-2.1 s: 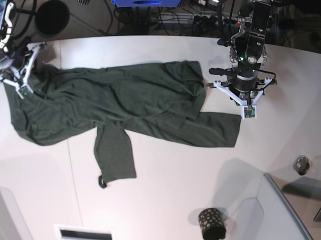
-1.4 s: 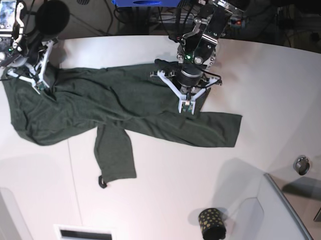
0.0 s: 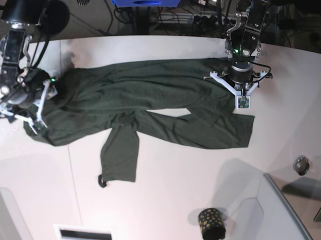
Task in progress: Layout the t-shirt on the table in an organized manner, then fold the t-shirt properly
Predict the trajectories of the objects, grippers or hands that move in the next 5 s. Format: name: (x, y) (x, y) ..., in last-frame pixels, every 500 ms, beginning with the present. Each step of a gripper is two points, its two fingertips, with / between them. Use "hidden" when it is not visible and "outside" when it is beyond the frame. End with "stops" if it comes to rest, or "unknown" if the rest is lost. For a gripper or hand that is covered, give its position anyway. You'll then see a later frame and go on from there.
robot's left gripper: (235, 93)/(235, 93) (234, 89)/(234, 89) (242, 80)/(242, 80) (253, 82)/(253, 82) (243, 92)/(243, 92) (241, 83)/(240, 83) (243, 77)/(243, 77) (244, 78)/(243, 78) (244, 78)/(244, 78) (245, 79)/(244, 79) (244, 76)/(244, 76)
robot's right gripper: (52, 100)/(31, 112) (61, 71)/(41, 80) (36, 84)/(35, 84) (17, 85)/(16, 86) (29, 111)/(28, 112) (65, 145)/(62, 149) (37, 98)/(20, 107) (61, 96)/(44, 104) (75, 92)/(59, 100) (81, 107)/(80, 108) (119, 122)/(106, 137)

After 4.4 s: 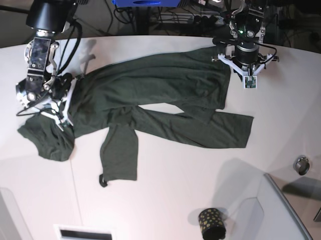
dark green long-sleeved t-shirt: (139, 106) (138, 107) (138, 108) (137, 108) (137, 108) (137, 107) (135, 105) (133, 102) (131, 100) (127, 100) (124, 99)
small black U-shaped clip: (103, 181) (103, 181) (103, 181) (103, 181) (103, 181) (105, 178) (108, 171) (105, 157) (103, 148) (97, 141) (92, 135)
robot's left gripper: (244, 78)/(244, 78) (245, 77)/(244, 77) (244, 78)/(244, 78) (244, 79)/(244, 79) (244, 79)/(244, 79) (244, 78)/(244, 78) (243, 82)/(242, 82) (235, 81)/(235, 81) (215, 82)/(214, 82) (195, 97)/(195, 97) (177, 99)/(176, 99)
robot's right gripper: (70, 100)/(69, 101) (118, 125)/(113, 131) (87, 98)/(64, 113) (96, 91)/(85, 97) (94, 91)/(83, 97) (89, 99)/(88, 99) (62, 98)/(61, 98) (44, 81)/(43, 82) (30, 85)/(29, 86) (12, 88)/(11, 89) (8, 99)/(7, 99)

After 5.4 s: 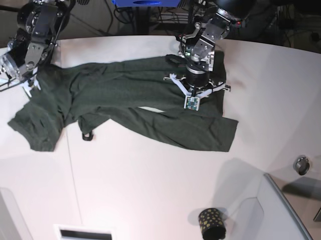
dark green long-sleeved t-shirt: (125, 101) (130, 96) (135, 93) stops
small black U-shaped clip: (87, 134) (86, 127) (87, 127) (89, 128) (89, 128) (89, 128) (88, 128) (87, 130) (90, 130) hidden (104, 149)
robot's left gripper: (197, 100)/(196, 100) (204, 98)/(204, 98) (224, 92)/(224, 92) (225, 91)/(225, 91) stops
robot's right gripper: (14, 67)/(13, 68) (14, 54)/(14, 54) (23, 51)/outside (78, 114)/(60, 127) (92, 129)/(76, 139) (102, 129)/(87, 141) (91, 134)/(86, 139) (90, 141)/(87, 143) (107, 146)/(104, 149) (138, 120)/(135, 123) (104, 175)/(82, 203)

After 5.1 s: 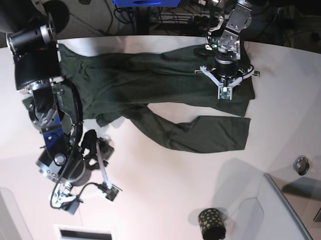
small black U-shaped clip: (104, 149) (167, 107) hidden hidden hidden hidden (160, 116) stops
robot's right gripper: (108, 167)/(86, 198) (126, 143)/(113, 162) (179, 87)/(172, 102) (187, 89)/(177, 109) (185, 99)/(173, 117) (182, 104)/(174, 115) (172, 119)/(170, 121) (143, 156)/(140, 159) (163, 110)/(149, 128) (165, 109)/(154, 122) (159, 109)/(157, 112)

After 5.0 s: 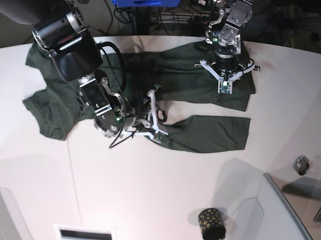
small black U-shaped clip: (161, 116) (163, 119) (164, 119) (165, 119) (165, 119) (165, 119) (160, 120) (141, 135) (103, 173) (103, 196) (103, 196)
robot's right gripper: (159, 109)/(157, 112) (163, 116)/(162, 118) (170, 111)/(161, 122) (167, 123)/(157, 134) (163, 119)/(159, 124) (163, 117)/(158, 122) (161, 119)/(160, 121) (160, 144)/(159, 146) (113, 174)/(105, 179) (110, 173)/(83, 184) (48, 152)/(48, 152)

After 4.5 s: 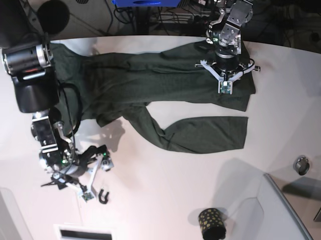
dark green long-sleeved t-shirt: (137, 92) (137, 92) (140, 91) (141, 91) stops
robot's left gripper: (226, 84)/(226, 84) (226, 85)/(226, 85) (236, 86)/(235, 86) (248, 95)/(248, 95) (228, 90)/(227, 90) (224, 81)/(224, 81) (231, 86)/(230, 86) stops
robot's right gripper: (111, 169)/(83, 181) (46, 151)/(45, 151) (16, 124)/(5, 121) (43, 89)/(28, 90) (54, 96)/(39, 97) (56, 88)/(38, 89) (45, 83)/(43, 83) (29, 86)/(25, 87) (66, 87)/(53, 91) (68, 79)/(55, 83) (54, 79)/(53, 79)

